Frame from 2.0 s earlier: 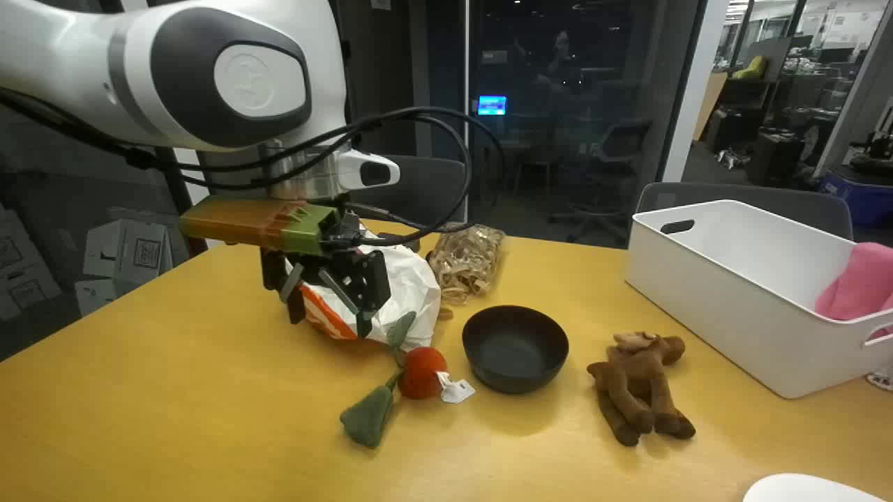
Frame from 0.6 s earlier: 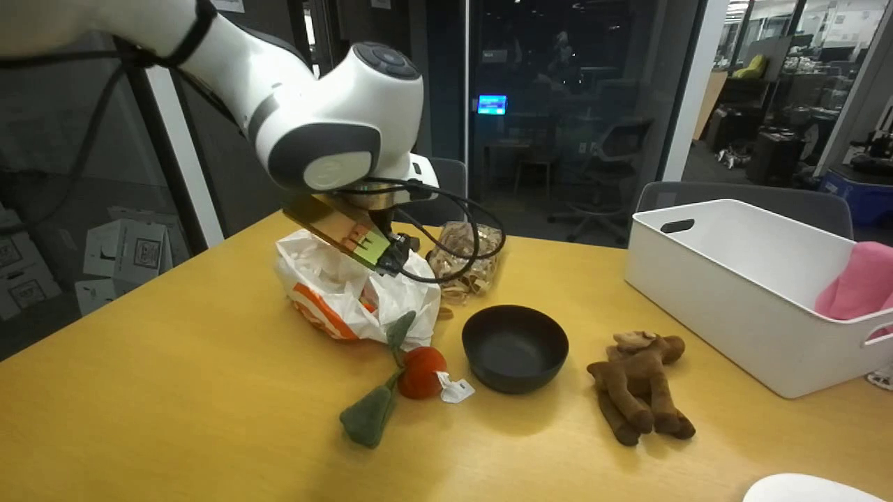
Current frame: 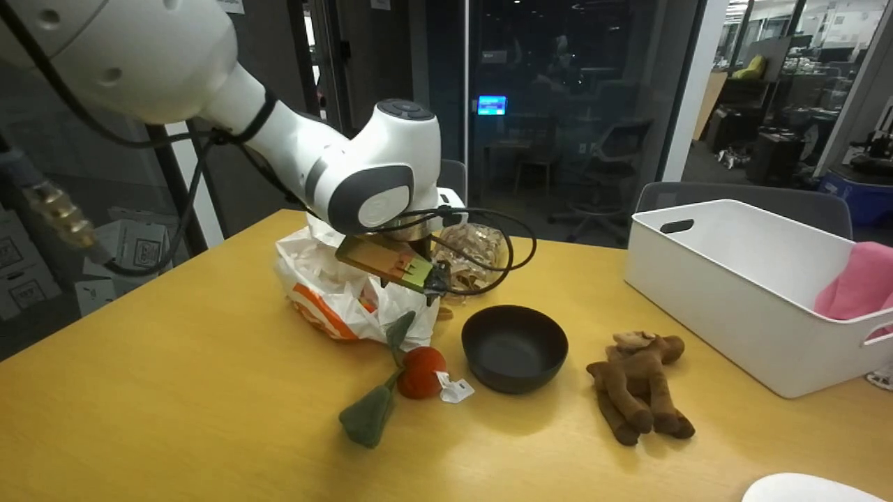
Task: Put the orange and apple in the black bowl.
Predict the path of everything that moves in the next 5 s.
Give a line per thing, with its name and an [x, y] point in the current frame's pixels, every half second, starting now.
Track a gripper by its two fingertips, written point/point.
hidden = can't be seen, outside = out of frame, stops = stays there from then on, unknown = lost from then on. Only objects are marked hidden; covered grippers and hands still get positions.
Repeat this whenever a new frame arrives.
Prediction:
white and orange plastic bag: [359, 289] [359, 289] [359, 287] [359, 287] [359, 287] [359, 287] [359, 286] [359, 286] [357, 283] [351, 273] [346, 262]
gripper: [429, 304]/[387, 287] [421, 300]/[377, 301] [406, 271]/[364, 282] [400, 265]/[358, 276] [416, 268]/[374, 285] [395, 256]/[354, 273] [356, 241]/[312, 255] [356, 242]/[334, 251] [344, 245]/[341, 245] [325, 226]/[321, 226] [272, 209]/[268, 208]

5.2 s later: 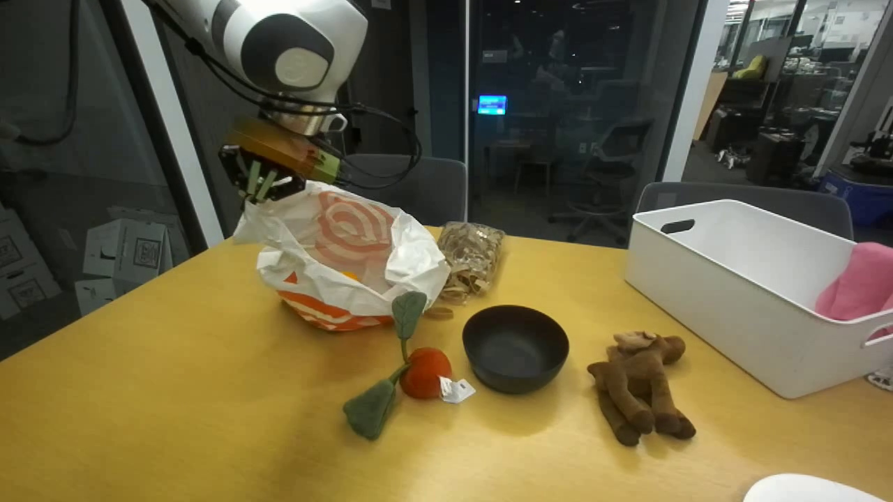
white and orange plastic bag: [343, 258] [343, 266] [342, 274] [348, 278] [350, 279] [343, 272] stops
gripper: [251, 212]/[246, 210] [225, 244]/[223, 243] [230, 277]/[228, 276] [251, 285]/[249, 285] [266, 284]/[242, 279] [284, 251]/[234, 239] [305, 225]/[252, 216] [343, 238]/[293, 230] [363, 261]/[317, 257] [374, 270]/[331, 270] [387, 287]/[348, 291]

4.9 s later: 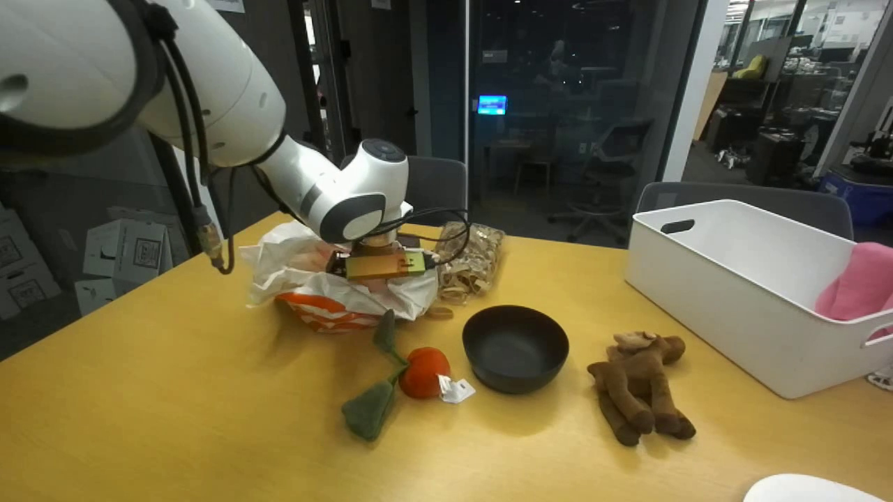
gripper: [386, 285]/[346, 289] [381, 284]/[343, 289] [368, 287]/[350, 290] [359, 285]/[358, 285] [356, 285]/[350, 285] [353, 280]/[323, 278] [340, 273]/[299, 270] [337, 275]/[298, 275] [336, 277]/[299, 281] [339, 273]/[307, 280] [338, 275]/[314, 280]

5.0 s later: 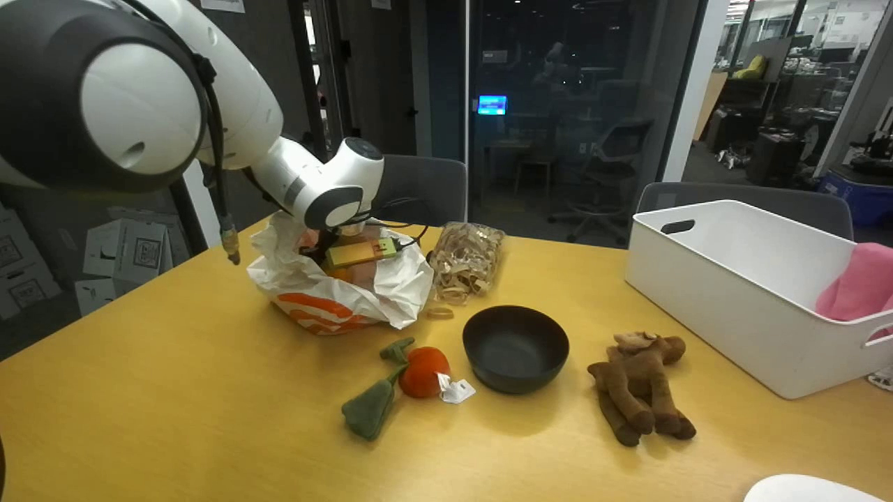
orange fruit: [333, 280] [344, 275] [345, 259] [351, 233] [390, 237] [450, 272] [489, 301] [506, 341] [509, 354] stops
gripper: [338, 275]/[314, 280] [355, 272]/[329, 277] [360, 266]/[329, 268] [361, 234]/[327, 236] [413, 236]/[377, 241] [481, 275]/[444, 281] [513, 294]/[477, 298] [529, 319]/[490, 320] [518, 296]/[470, 292] [422, 252]/[376, 243] [384, 267]/[339, 255]

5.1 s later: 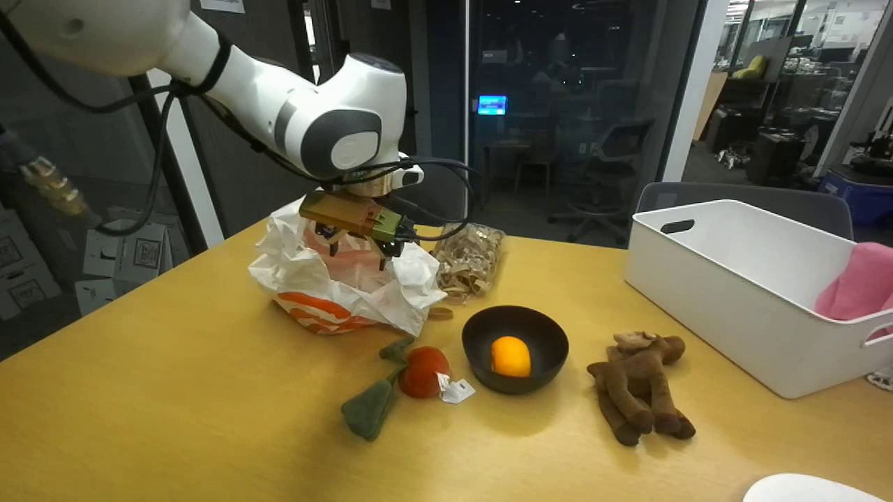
white and orange plastic bag: [346, 266] [345, 267] [342, 269] [340, 271] [340, 275] [337, 279] [337, 278] [331, 276] [330, 278] stops
gripper: [382, 268]/[337, 256] [368, 281]/[325, 267] [379, 300]/[338, 284] [351, 307]/[308, 287] [364, 325]/[316, 312] [369, 314]/[323, 310] [372, 301]/[326, 304] [351, 288]/[302, 292] [357, 292]/[314, 304] [333, 294]/[292, 306] [335, 302]/[298, 316]

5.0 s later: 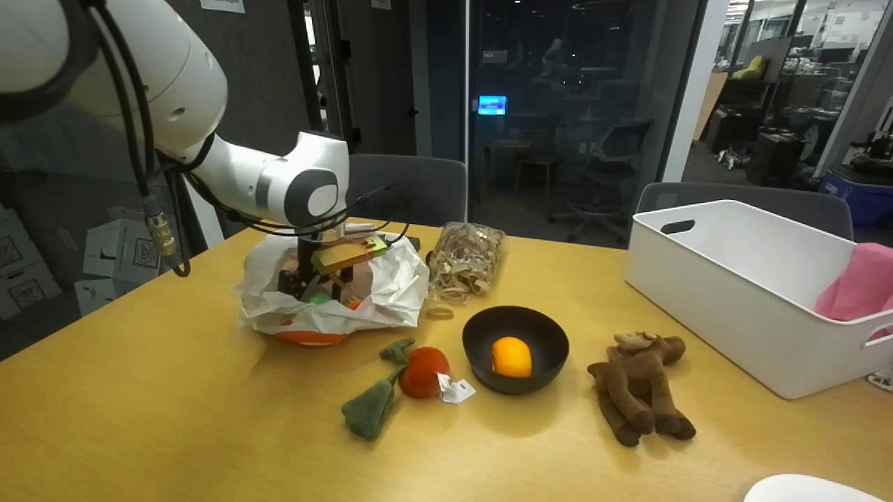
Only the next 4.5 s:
orange fruit: [511, 357] [511, 357] [511, 357] [511, 357] [511, 357] [511, 357] [511, 357] [511, 357] [530, 357] [525, 359]
green apple: [318, 300] [321, 298] [339, 276] [360, 239] [390, 217] [426, 228] [459, 274] [486, 312] [507, 329] [502, 334]
gripper: [335, 302]/[298, 316] [334, 303]/[302, 316] [358, 276]/[325, 289] [388, 240]/[352, 256] [409, 209]/[367, 219] [464, 237]/[416, 239] [500, 296]/[453, 291] [508, 323]/[464, 319] [501, 313]/[452, 306] [440, 268]/[391, 263]

